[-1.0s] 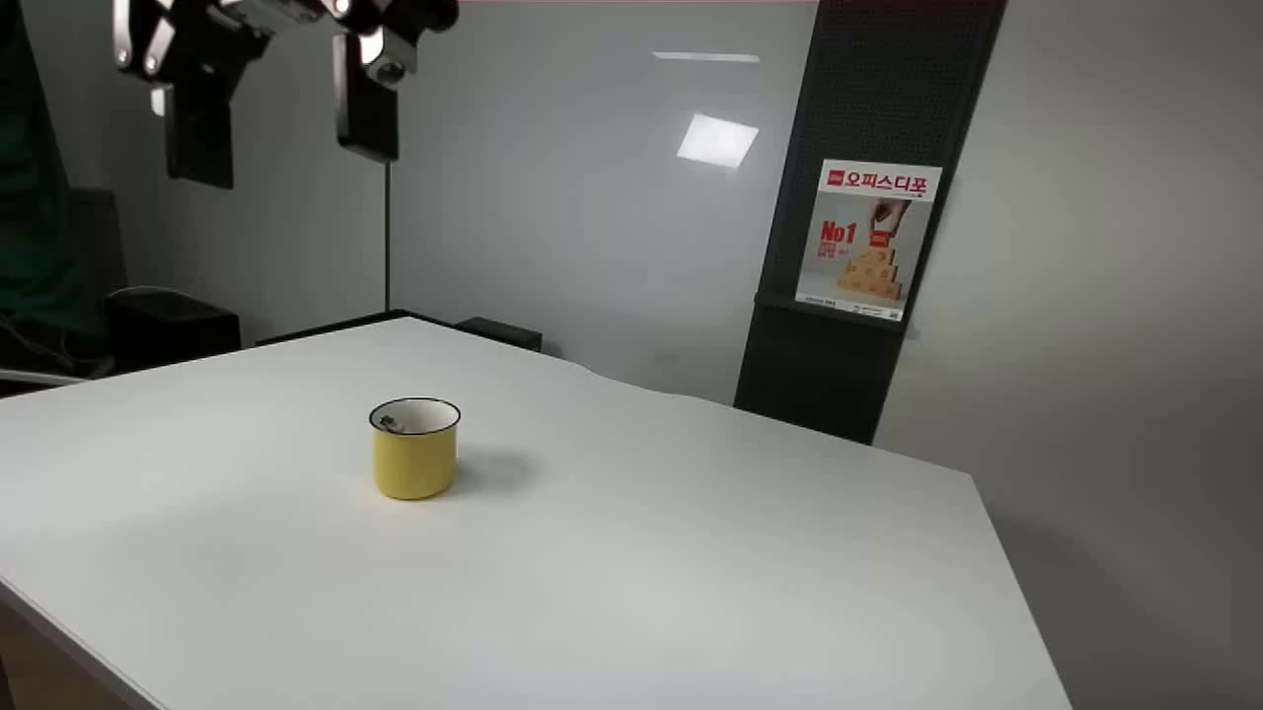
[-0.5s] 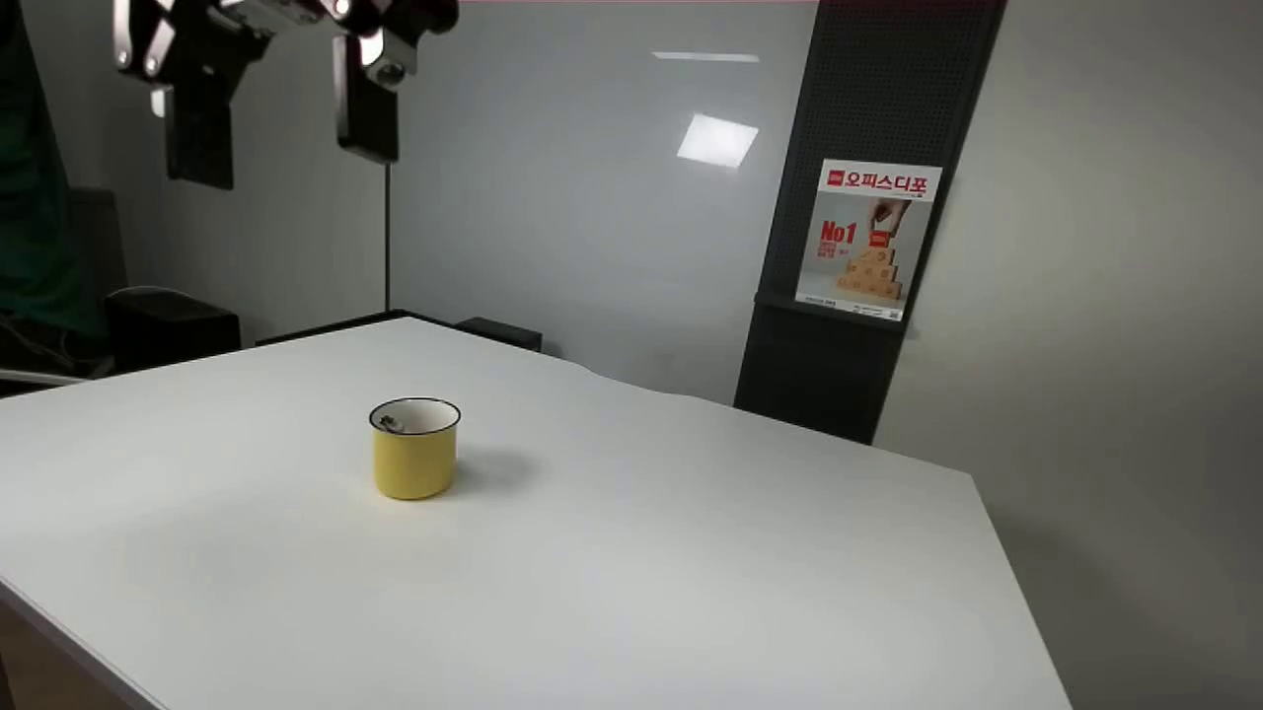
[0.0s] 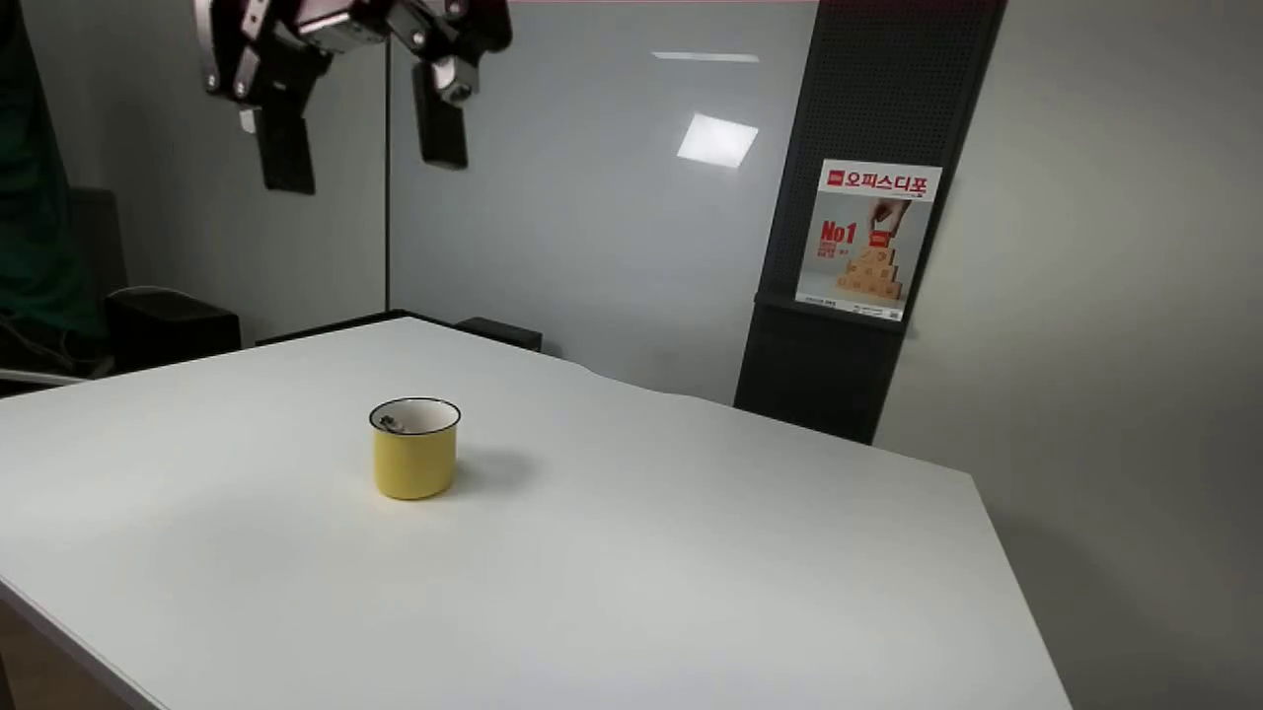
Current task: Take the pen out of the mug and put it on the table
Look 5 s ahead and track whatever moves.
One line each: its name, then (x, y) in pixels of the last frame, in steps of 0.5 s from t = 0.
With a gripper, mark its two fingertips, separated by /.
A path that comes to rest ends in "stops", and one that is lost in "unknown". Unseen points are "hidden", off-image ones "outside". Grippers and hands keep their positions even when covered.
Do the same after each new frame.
gripper: (458, 162)/(316, 188) (538, 218)/(440, 230) (462, 259)/(378, 257) (440, 283)/(356, 278) (435, 308)/(350, 305) (414, 374)/(329, 368) (410, 414)/(324, 406) (423, 424)/(339, 416) (414, 433)/(358, 428) (400, 428)/(384, 427) (403, 409)/(388, 407)

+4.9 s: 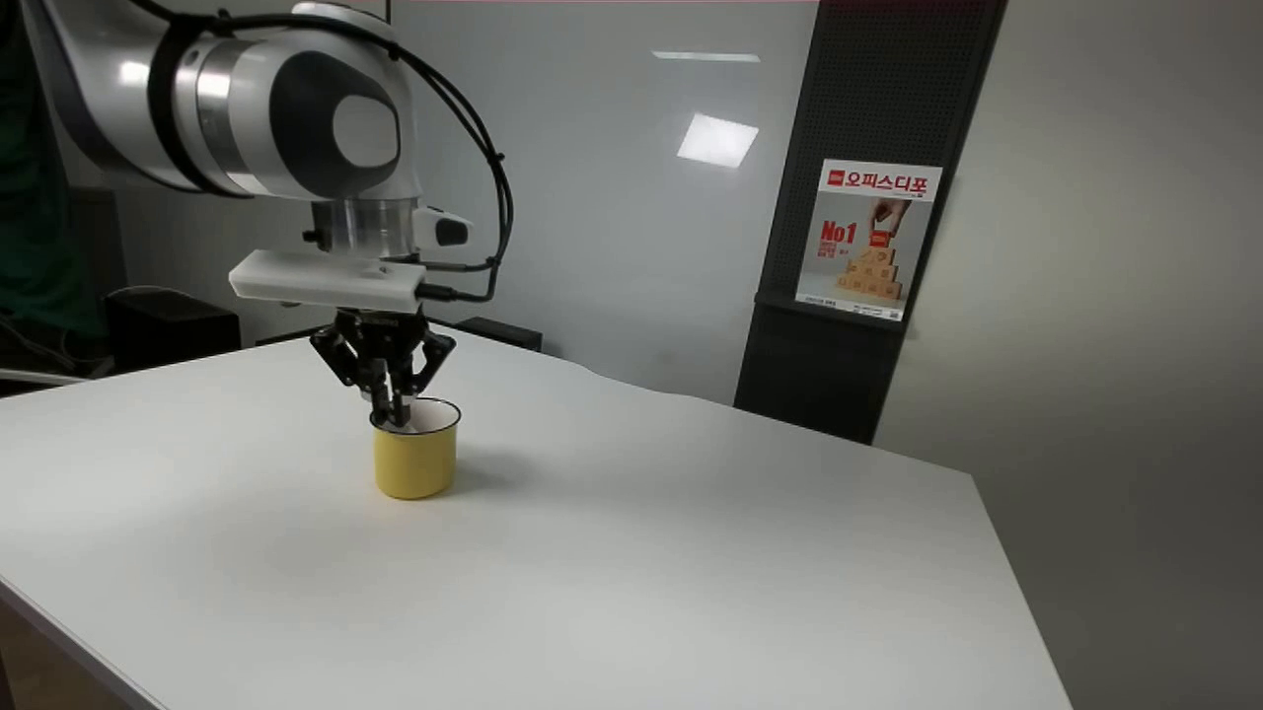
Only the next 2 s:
white pen with black cap: (410, 442) (414, 367) (453, 306) (526, 324) (530, 386)
gripper: (401, 421)/(386, 419) (398, 348)/(382, 346) (447, 269)/(429, 269) (527, 316)/(511, 317) (530, 389)/(515, 388)

